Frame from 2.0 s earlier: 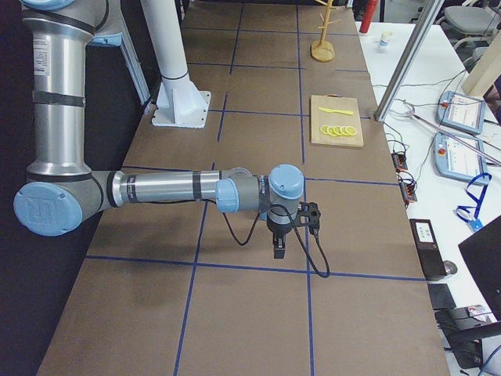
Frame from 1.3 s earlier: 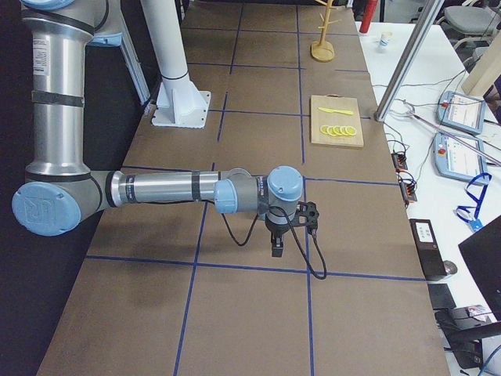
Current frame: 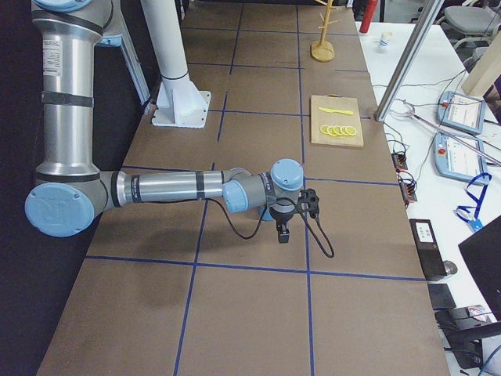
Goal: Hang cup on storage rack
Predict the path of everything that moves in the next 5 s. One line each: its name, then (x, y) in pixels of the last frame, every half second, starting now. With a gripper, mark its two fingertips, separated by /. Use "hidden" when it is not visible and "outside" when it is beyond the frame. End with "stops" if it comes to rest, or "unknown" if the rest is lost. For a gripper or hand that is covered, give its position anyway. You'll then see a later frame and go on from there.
blue cup: (268, 208) (268, 208) (269, 208) (270, 199) (271, 189) (285, 152) (287, 116) (287, 107) (285, 105) stops
robot's right gripper: (278, 215)/(282, 238) (280, 201)/(281, 223) (274, 200)/(275, 222) (271, 204)/(272, 220) (272, 199)/(272, 200) (289, 155)/(289, 156) (291, 119)/(291, 120) (288, 108)/(288, 108) (283, 108)/(283, 109) (283, 103)/(282, 107) (287, 89)/(284, 102)

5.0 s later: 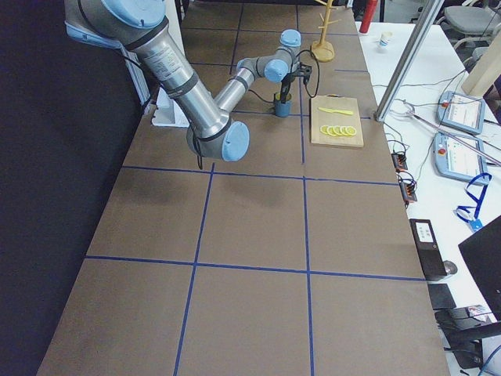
blue cup: (283, 105) (283, 105) (283, 105) (283, 105) (283, 105) (283, 105) (283, 105) (283, 105) (283, 105) (289, 96) (302, 77)
robot's left gripper: outside (285, 9)/(276, 12) (289, 35)/(278, 38) (285, 65)/(272, 69) (283, 81)/(268, 85) (280, 88)/(266, 93) (282, 91)/(269, 97) (283, 94)/(271, 100) (280, 98)/(271, 103) (276, 101)/(274, 102) (290, 83)/(287, 84)
robot's right gripper: (287, 90)/(284, 102) (293, 97)/(289, 115) (295, 126)/(293, 145) (295, 152)/(295, 172) (295, 160)/(296, 181) stops

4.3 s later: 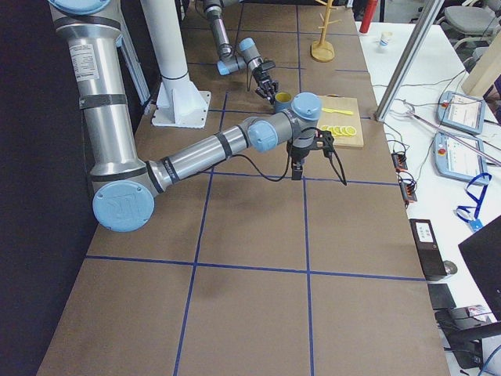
blue cup: (283, 105) (296, 86) (309, 67) (328, 39) (343, 19) (348, 11) (347, 7) (342, 7) (338, 6) (337, 8) (337, 11)
robot's left gripper: (278, 101)/(272, 103) (280, 95)/(277, 96) (300, 68)/(298, 68) (321, 40)/(322, 37) (340, 13)/(341, 9) (345, 4)/(346, 0) (345, 0)/outside (343, 0)/outside outside (333, 1)/outside (331, 4)/outside

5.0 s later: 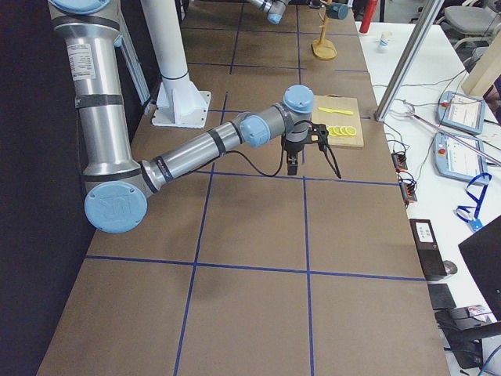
robot's left gripper: (331, 3)/outside (330, 2)/outside (321, 7)/outside (313, 14)/(313, 10) (311, 9)/(308, 13) (306, 3)/(303, 9) (302, 1)/(297, 8) outside/(291, 4) outside outside outside
robot's right gripper: (290, 153)/(291, 174) (289, 153)/(290, 174) (288, 154)/(289, 175) (287, 155)/(288, 177) (287, 157)/(287, 178) (286, 161)/(286, 183) (284, 175)/(284, 198) (276, 189)/(278, 212) (274, 200)/(275, 224) (274, 203)/(276, 228) (271, 226)/(268, 253)

